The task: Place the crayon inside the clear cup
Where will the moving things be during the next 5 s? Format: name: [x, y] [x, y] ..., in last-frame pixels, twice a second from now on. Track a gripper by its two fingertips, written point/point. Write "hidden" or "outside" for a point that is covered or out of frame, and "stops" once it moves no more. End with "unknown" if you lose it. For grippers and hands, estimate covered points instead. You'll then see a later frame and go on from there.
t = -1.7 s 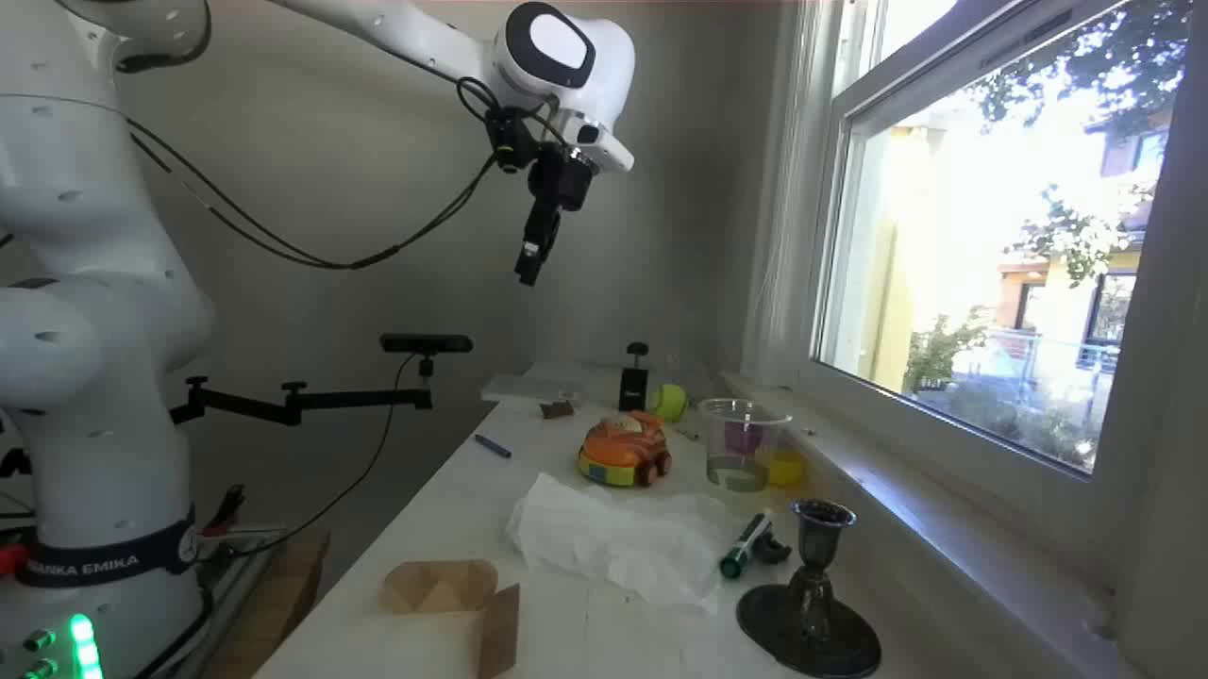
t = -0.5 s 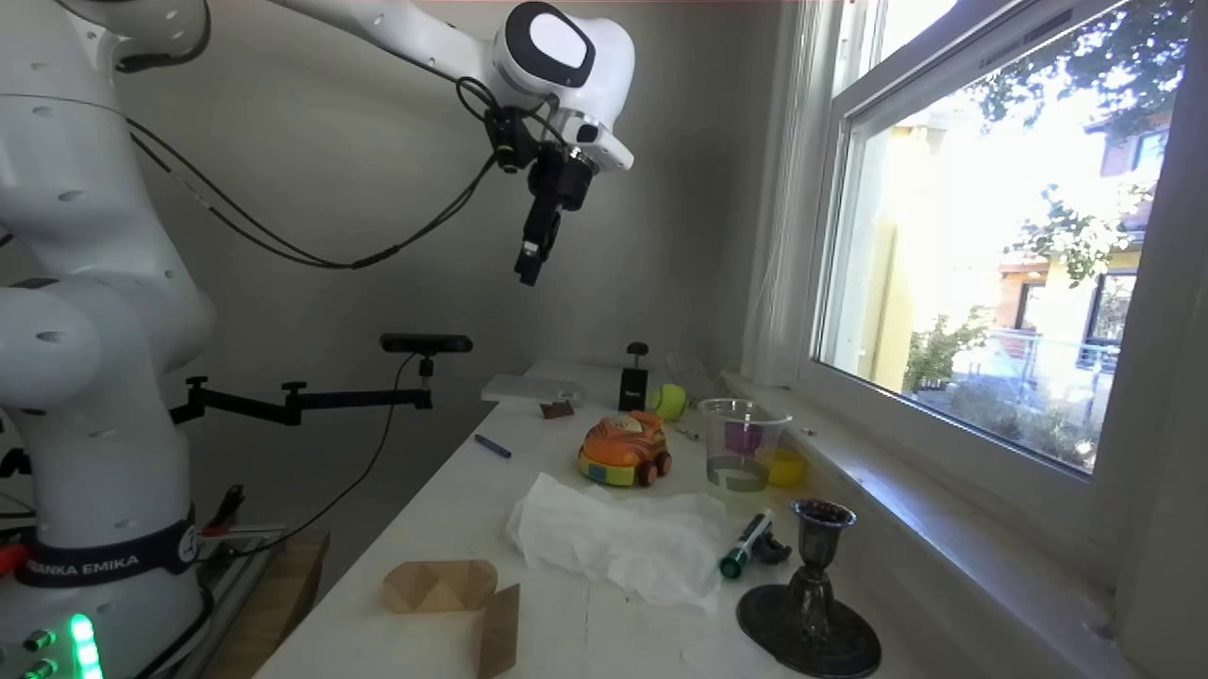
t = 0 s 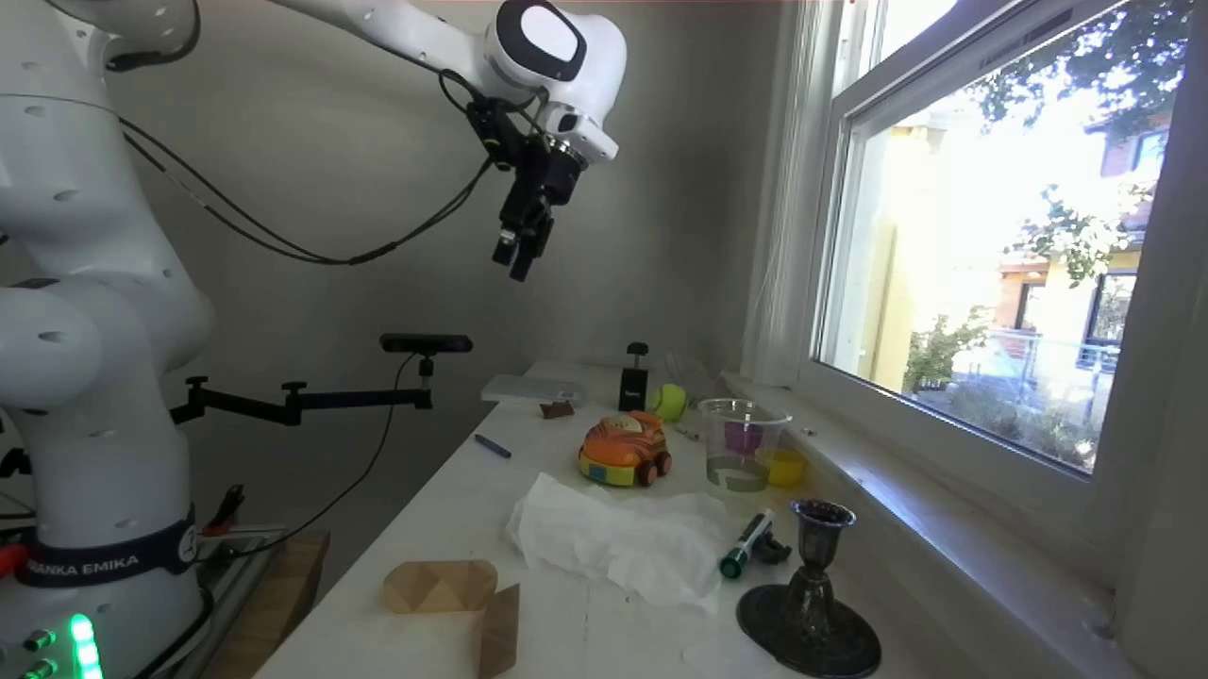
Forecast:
gripper: [501, 264]/[517, 281] [454, 282]/[485, 300] [437, 348]/[478, 359] [459, 391]/[497, 394] [459, 389]/[496, 392] [454, 380]/[499, 388] [438, 409]/[492, 412] [458, 430]/[513, 424] [465, 439]/[516, 427] [457, 450]/[510, 438] [465, 453]/[514, 442]

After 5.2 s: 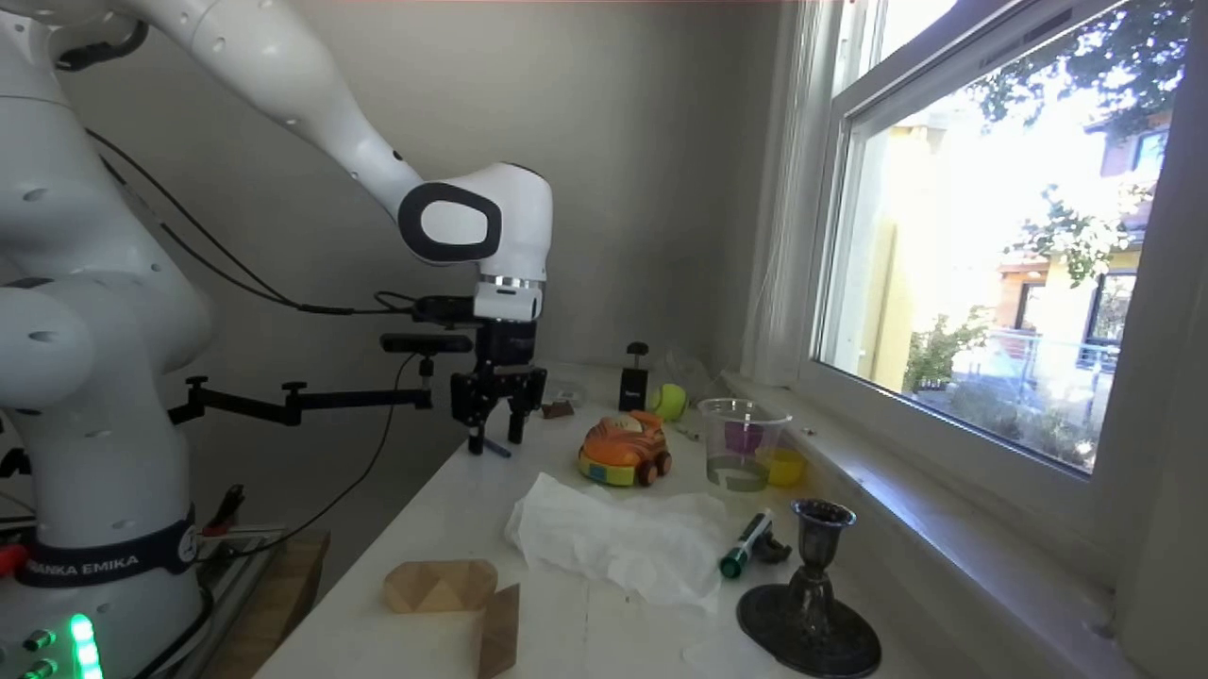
blue crayon: [493, 445] [500, 445] [502, 443] [530, 424] [575, 404] [603, 394] [624, 388] [687, 370] [748, 366] [762, 380] [752, 421]
gripper: [477, 452]/[514, 443] [498, 449]/[507, 446] [500, 448]/[505, 447] [528, 428]/[533, 428] [575, 407]/[581, 407] [611, 394]/[616, 394] [622, 392]/[627, 392] [688, 370]/[693, 371] [756, 365]/[757, 365] [768, 377]/[769, 377] [766, 379]/[769, 378]

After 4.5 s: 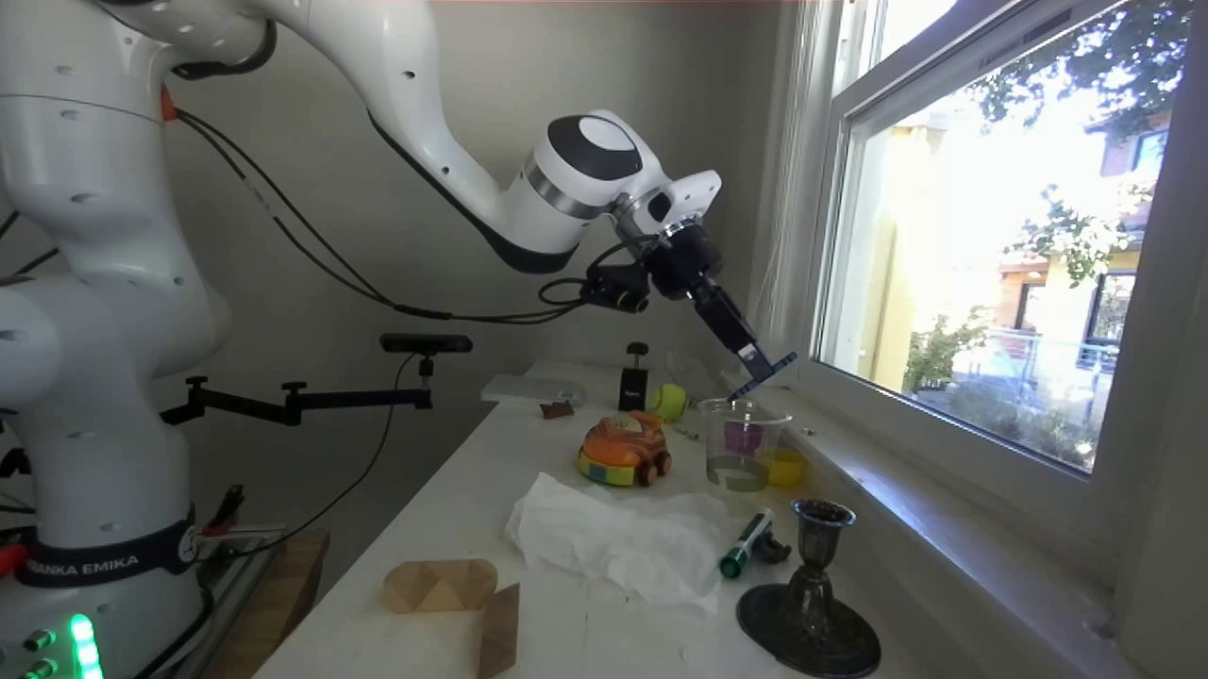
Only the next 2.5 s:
blue crayon: [762, 377] [752, 418] [742, 459] [738, 475] stops
gripper: [768, 377]/[769, 377] [766, 379]/[768, 378] [751, 369]/[764, 368] [699, 355]/[719, 350] [651, 343]/[663, 330] [633, 358]/[635, 349]

